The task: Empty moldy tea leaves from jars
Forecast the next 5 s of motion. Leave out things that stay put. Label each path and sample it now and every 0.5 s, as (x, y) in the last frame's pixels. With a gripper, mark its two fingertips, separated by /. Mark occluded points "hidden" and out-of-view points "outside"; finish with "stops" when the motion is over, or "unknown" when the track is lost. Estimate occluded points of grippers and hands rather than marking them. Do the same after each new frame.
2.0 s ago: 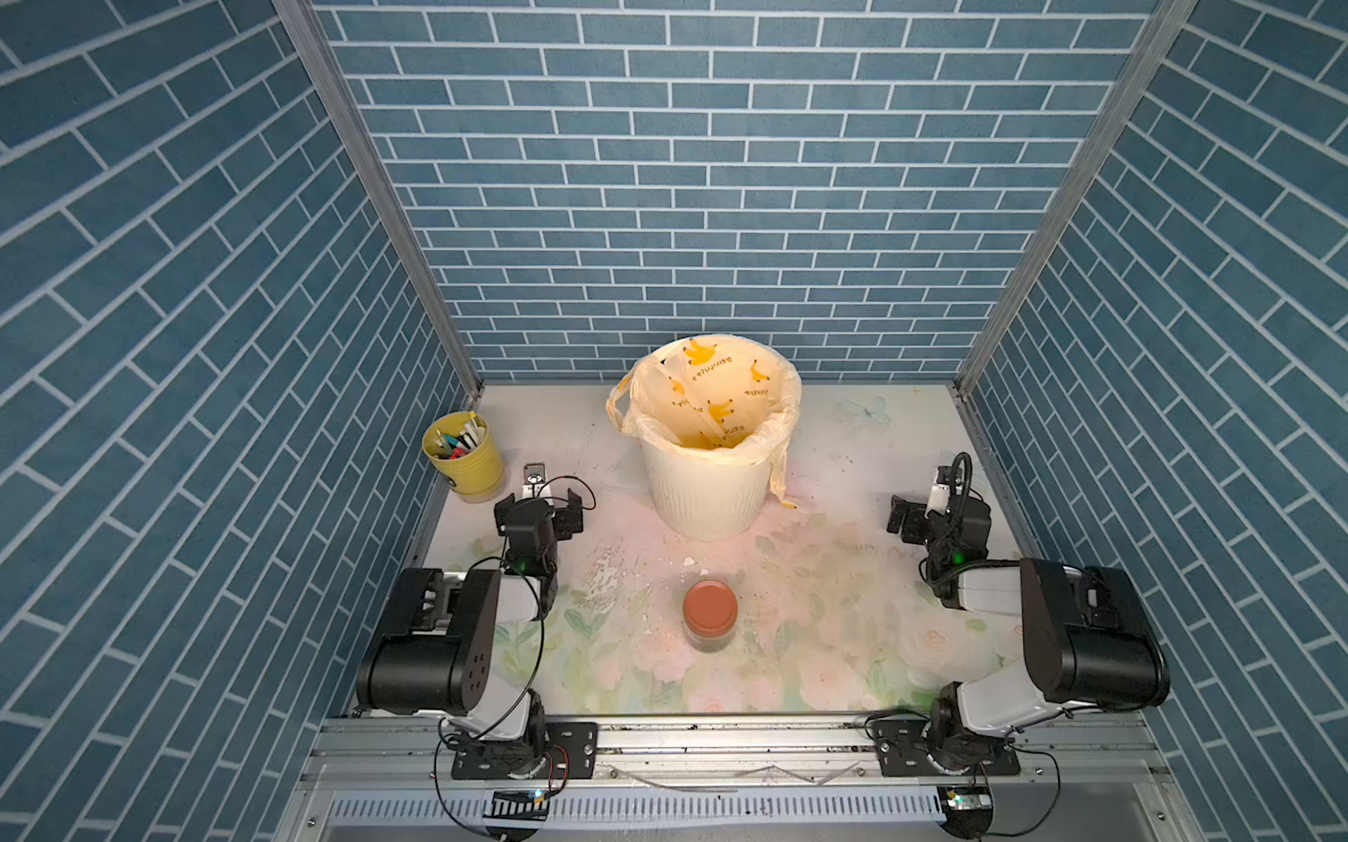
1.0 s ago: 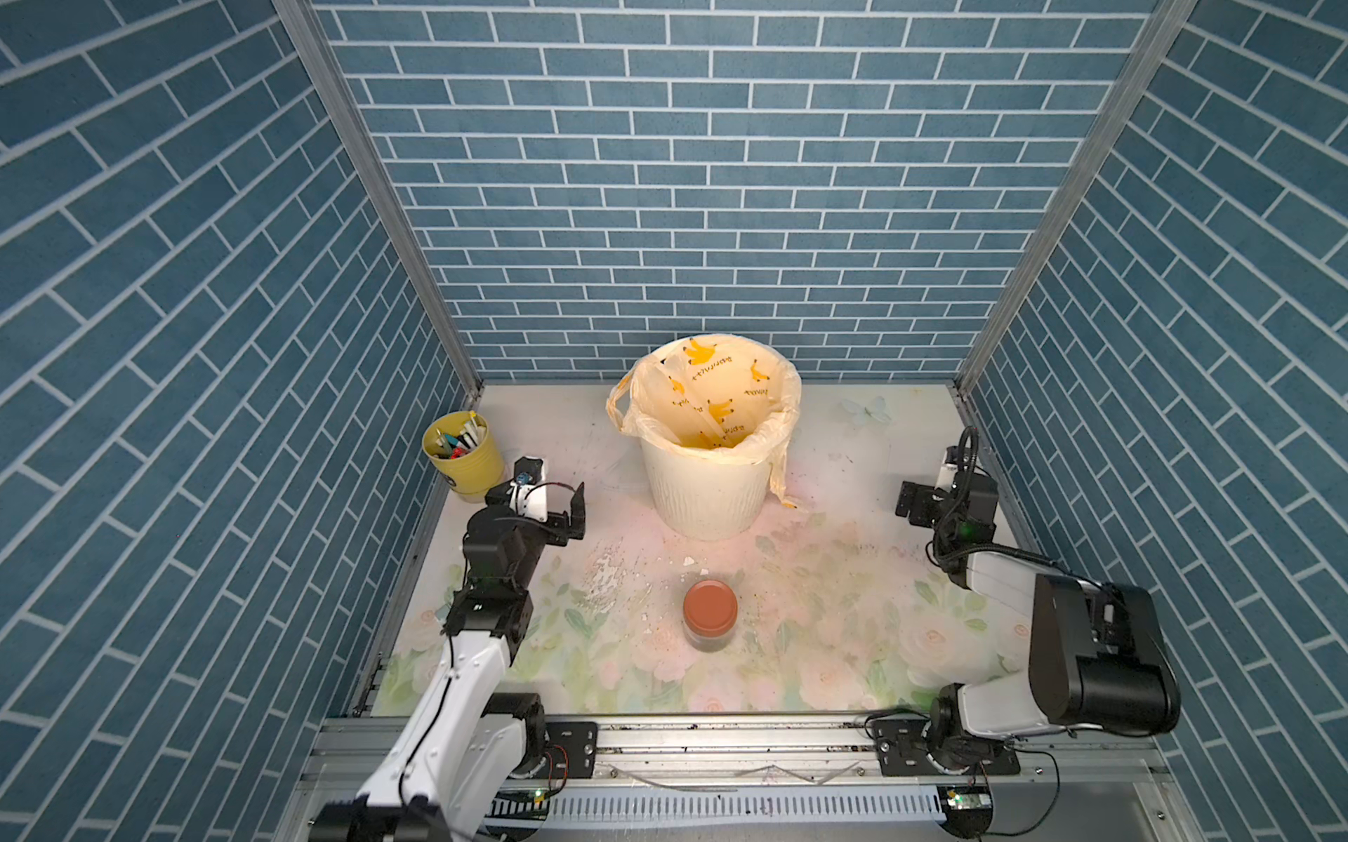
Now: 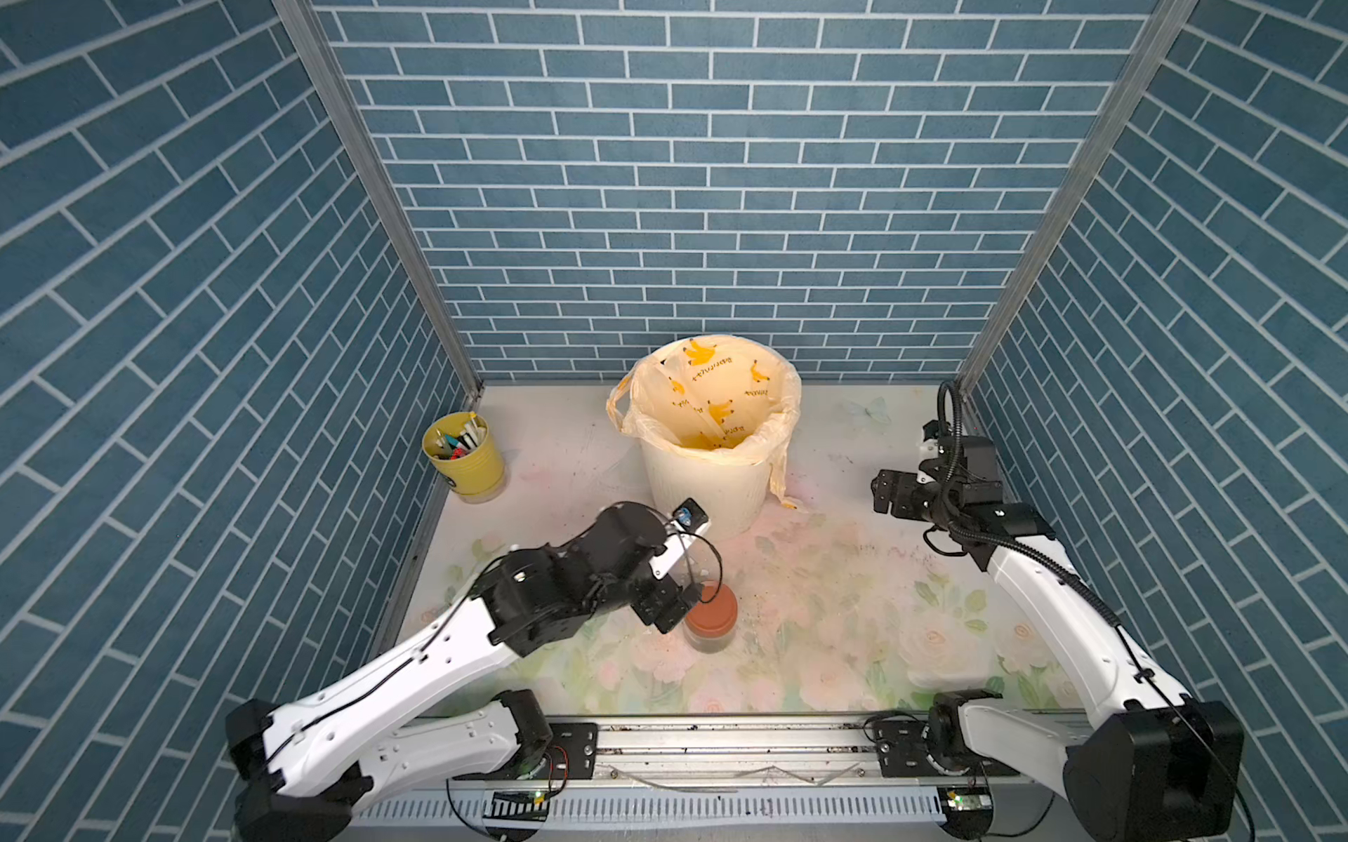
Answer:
clear glass jar with tea leaves: (710, 619) (710, 619) hidden hidden hidden hidden hidden hidden (713, 597) (720, 563) (718, 546)
red-brown jar lid: (710, 608) (710, 608) hidden hidden (710, 608) hidden hidden hidden (713, 581) (720, 543) (718, 524)
left gripper: (678, 573)/(720, 596) (682, 592)/(737, 619) (683, 600)/(742, 631) (683, 603)/(742, 633) (679, 599)/(737, 632) (682, 601)/(739, 631) (688, 604)/(737, 633) (689, 604)/(737, 634) (694, 582)/(736, 611) (701, 549)/(744, 578) (701, 534)/(745, 561)
right gripper: (872, 480)/(923, 467) (868, 488)/(918, 474) (859, 496)/(907, 479) (856, 501)/(903, 482) (854, 501)/(900, 482) (851, 503)/(898, 484) (851, 509)/(895, 488) (849, 509)/(893, 488) (817, 526)/(863, 500) (775, 566)/(811, 525) (740, 580)/(774, 535)

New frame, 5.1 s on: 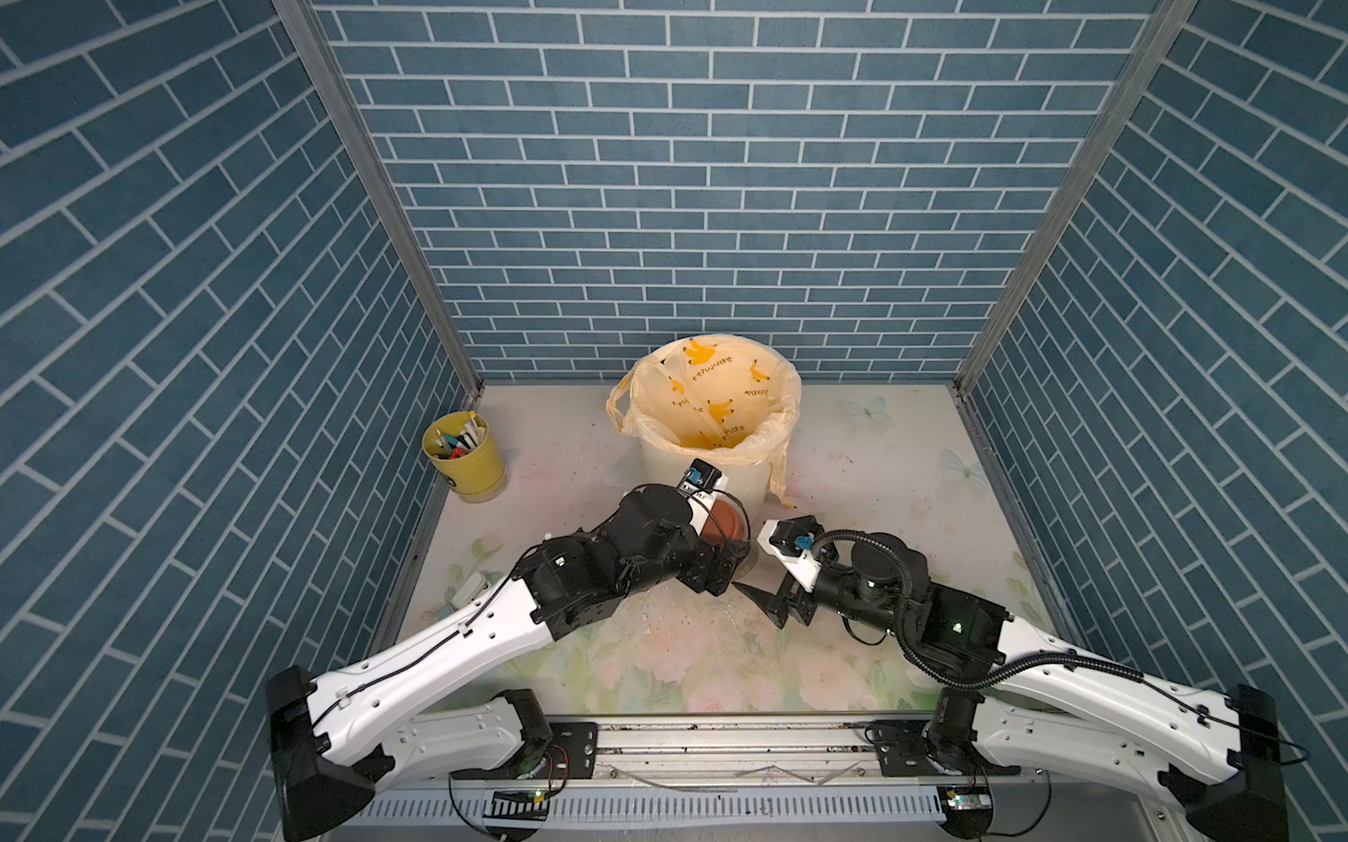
clear glass jar with tea leaves: (718, 543) (720, 543) (721, 543) (729, 540) (753, 535) (760, 541) (755, 538) (749, 530) (754, 534) (749, 525) (748, 521)
red-brown jar lid: (718, 520) (720, 519) (717, 517) (721, 512) (744, 508) (749, 514) (743, 512) (734, 507) (730, 517) (721, 508) (717, 502)
left gripper: (701, 530)/(746, 558) (704, 528)/(749, 554) (701, 526)/(744, 555) (697, 514)/(743, 553) (702, 491)/(748, 548) (702, 461)/(733, 516) (723, 472)/(732, 529) (701, 466)/(721, 530) (702, 462)/(719, 530) (710, 455)/(725, 522) (719, 458)/(731, 527)
right gripper: (733, 583)/(767, 537) (729, 582)/(755, 536) (721, 574)/(745, 532) (723, 568)/(749, 530) (740, 555)/(767, 526) (748, 564)/(770, 528) (745, 562)/(766, 524) (741, 558)/(760, 518) (745, 565)/(764, 519) (738, 556)/(760, 512) (735, 550)/(758, 506)

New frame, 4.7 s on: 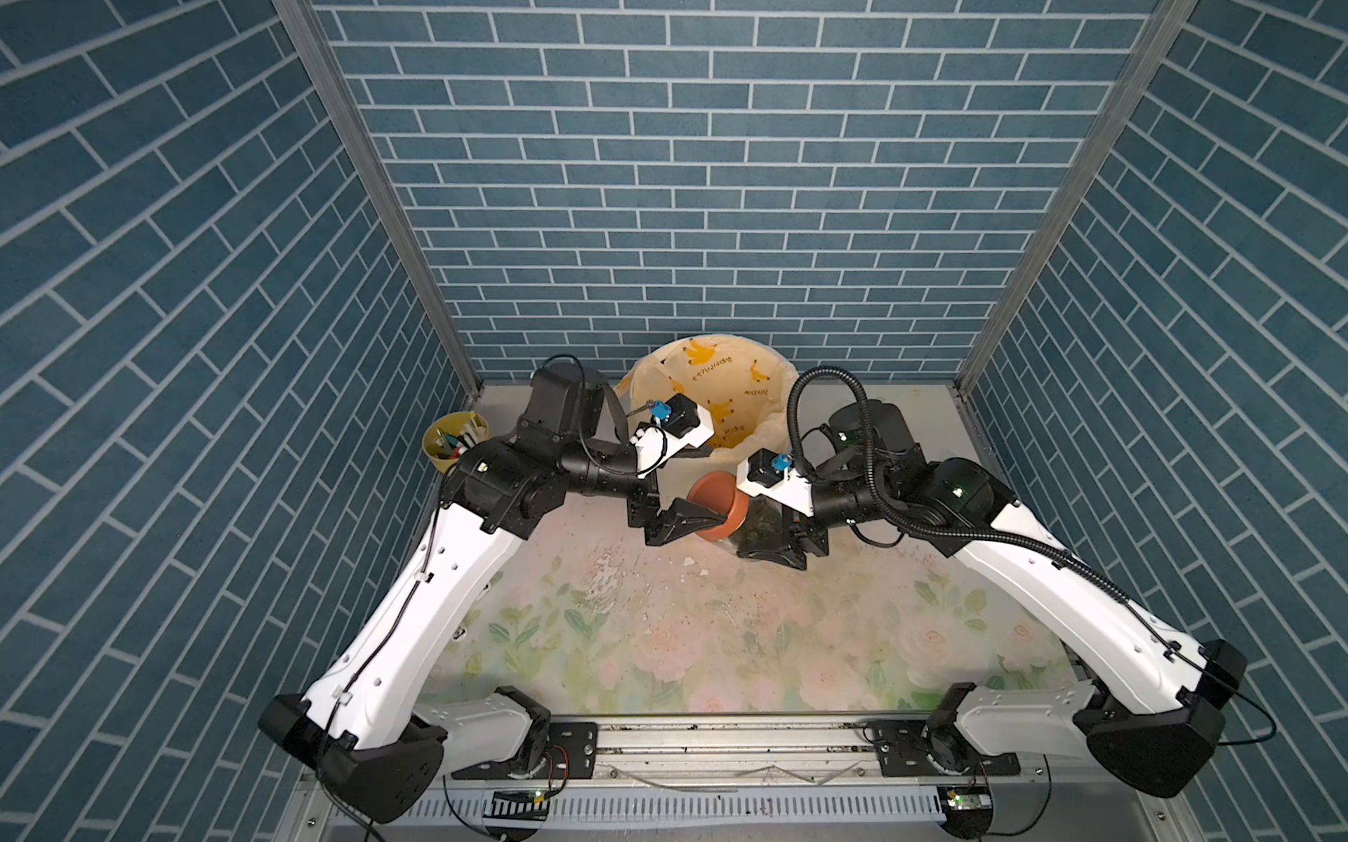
clear glass jar with tea leaves: (748, 522) (748, 520) (748, 518) (748, 514) (748, 512) (744, 513) (740, 514) (747, 490) (755, 463) stops
red-brown jar lid: (718, 503) (716, 501) (716, 499) (716, 494) (714, 484) (708, 476) (685, 454) hidden (596, 585) (599, 594) (602, 604)
left gripper: (712, 450)/(727, 518) (722, 461)/(733, 530) (721, 465)/(729, 529) (719, 467)/(730, 522) (712, 462)/(739, 501) (701, 457)/(733, 487) (681, 441)/(714, 466) (626, 495)/(663, 514) (584, 570)/(627, 581) (581, 591)/(628, 600) (581, 602)/(630, 610)
right gripper: (735, 552)/(758, 507) (735, 549)/(758, 505) (735, 548)/(758, 505) (735, 544)/(758, 502) (730, 536)/(757, 498) (726, 537)/(754, 499) (726, 542)/(752, 501) (733, 521)/(759, 477) (740, 494)/(769, 450) stops

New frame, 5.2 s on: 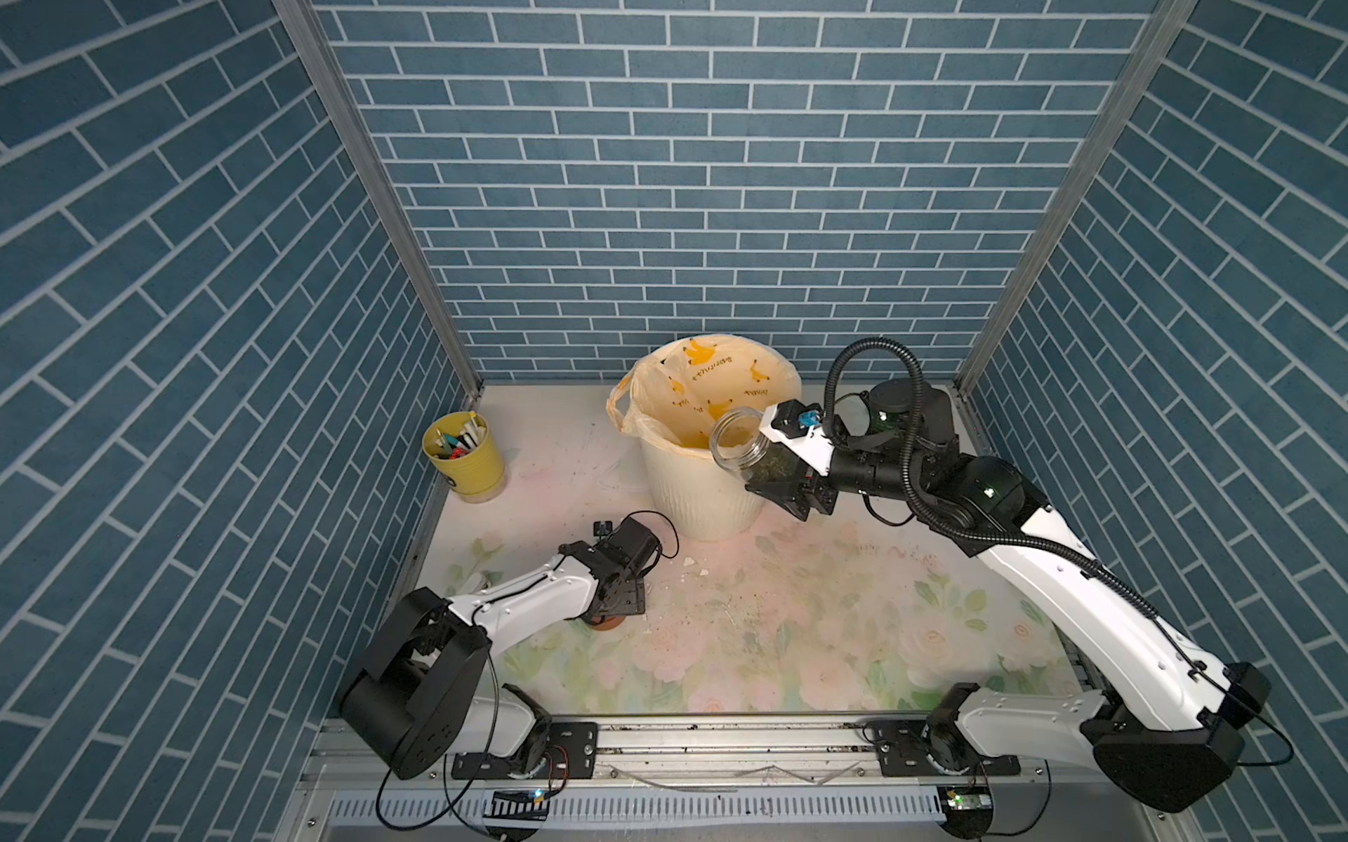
clear glass jar with tea leaves: (760, 455) (762, 457) (767, 448) (762, 402) (773, 389) (767, 379) (767, 377) (761, 377) (756, 377) (744, 367) (744, 354)
left gripper: (581, 602)/(630, 610) (579, 594)/(636, 604) (600, 495)/(647, 501) (687, 383)/(701, 383) (695, 328)/(701, 333) (718, 333)/(720, 337) (733, 356)/(733, 362) (730, 355)/(730, 361) (727, 354)/(727, 360) stops
right gripper: (744, 486)/(773, 442) (748, 490)/(775, 444) (754, 482)/(781, 434) (752, 440)/(777, 387) (760, 419)/(788, 375) (756, 408)/(781, 364) (754, 404)/(781, 362) (746, 403)/(776, 361) (739, 402)/(771, 360) (737, 392)/(761, 350) (735, 380)/(758, 338)

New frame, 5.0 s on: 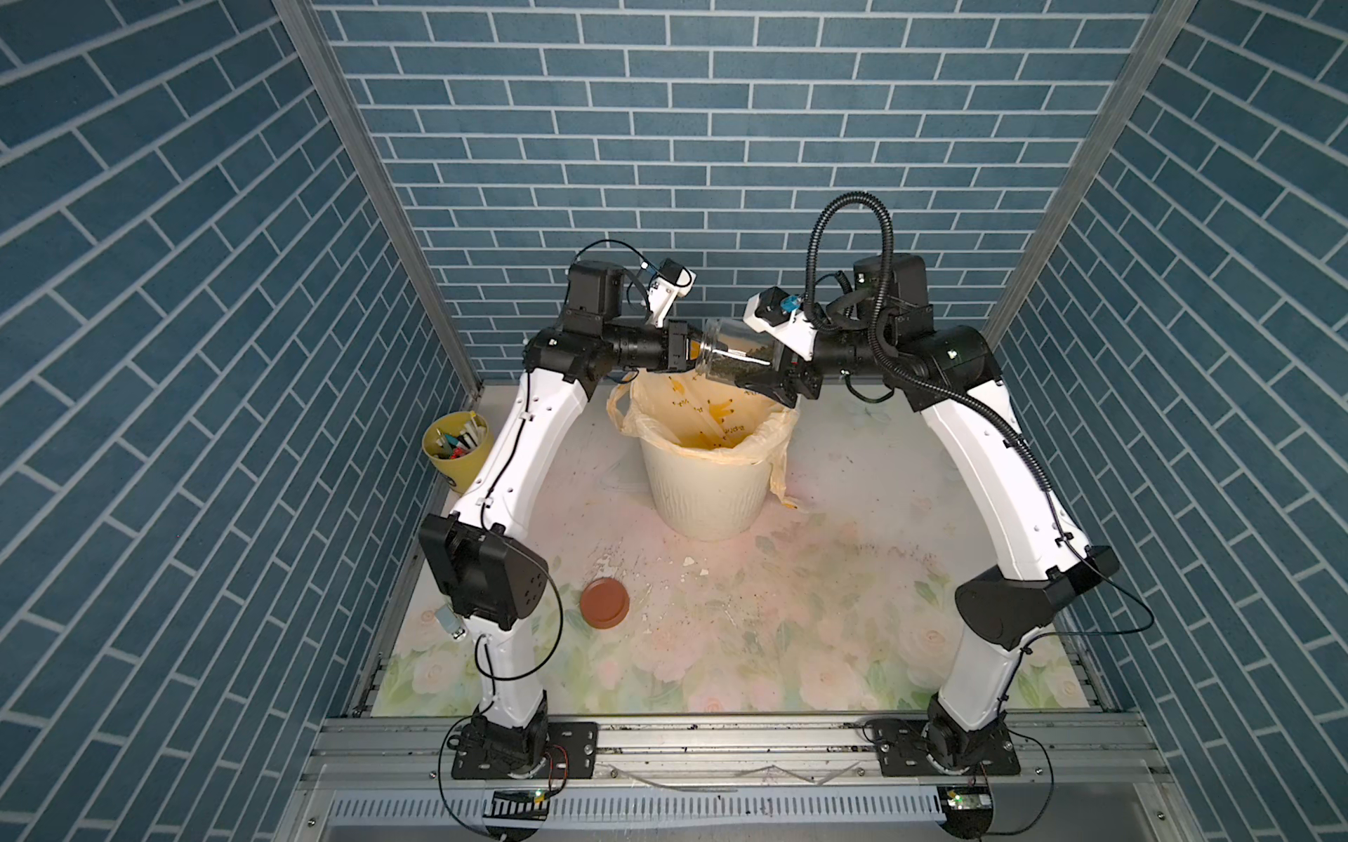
left gripper: (722, 345)/(722, 354) (720, 340)/(720, 348) (718, 335)/(718, 343) (712, 330)/(712, 339) (708, 339)/(708, 347) (708, 342)/(708, 351) (710, 341)/(710, 349) (710, 341)/(710, 349) (710, 341)/(710, 349) (701, 337)/(701, 345) (690, 329)/(690, 335)
right gripper: (735, 379)/(758, 337) (737, 375)/(760, 325) (746, 377)/(767, 320) (758, 368)/(781, 318) (773, 368)/(790, 324) (775, 361)/(781, 317) (765, 360)/(767, 314) (748, 366)/(754, 316) (731, 368)/(741, 320) stops

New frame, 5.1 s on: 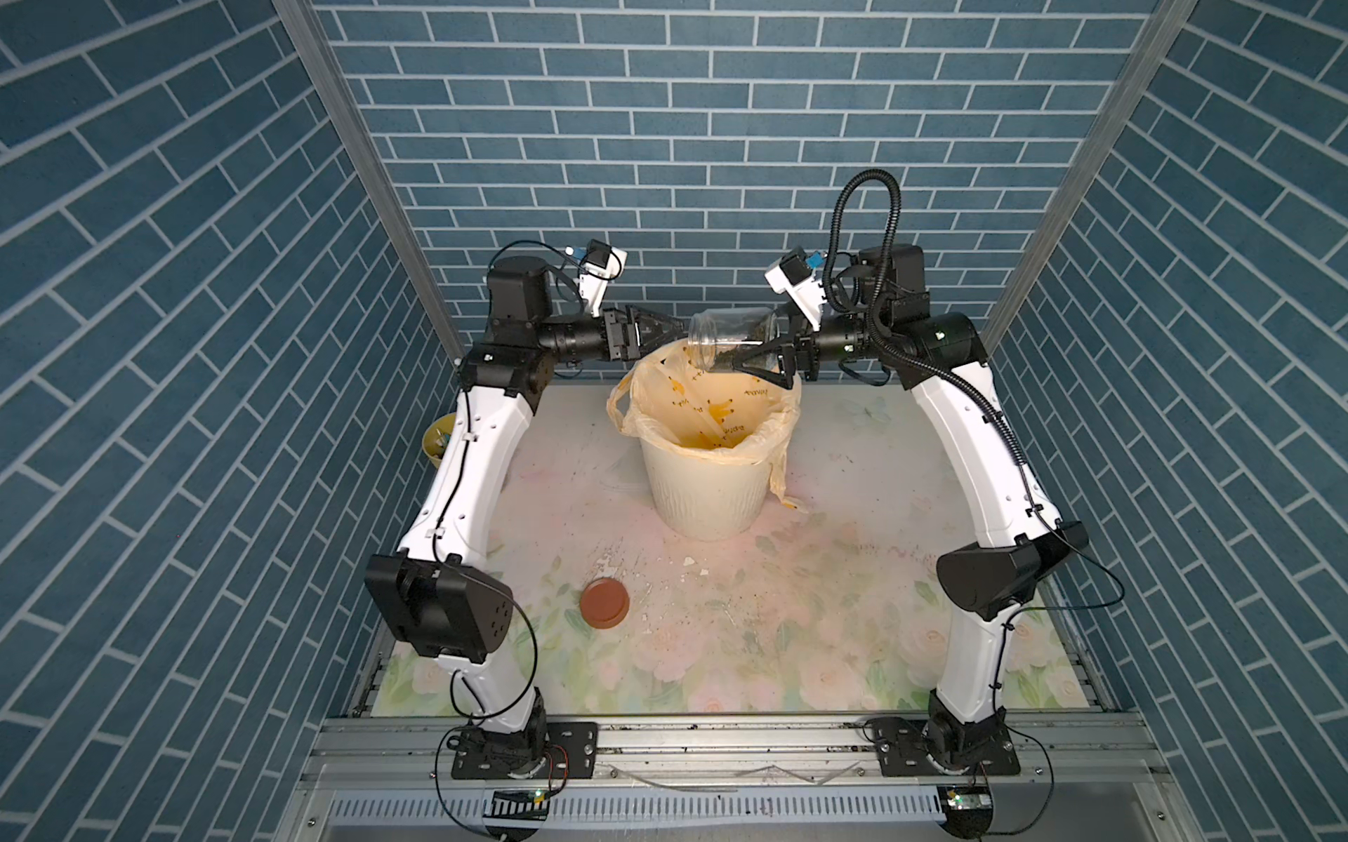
clear glass jar with tea leaves: (735, 339) (743, 344) (737, 356) (734, 366) (733, 374) stops
left gripper: (687, 326)/(687, 333) (673, 325)/(673, 331) (686, 335)/(686, 341) (683, 345)/(683, 351) (682, 357)/(682, 363) (689, 359)/(689, 365) (701, 354)/(701, 361) (714, 350)/(714, 356) (721, 360)/(721, 367) (726, 369)/(726, 375) (733, 377)/(733, 383)
right gripper: (731, 362)/(739, 326) (732, 363)/(742, 331) (724, 375)/(732, 342) (722, 385)/(730, 351) (721, 393)/(729, 357) stops

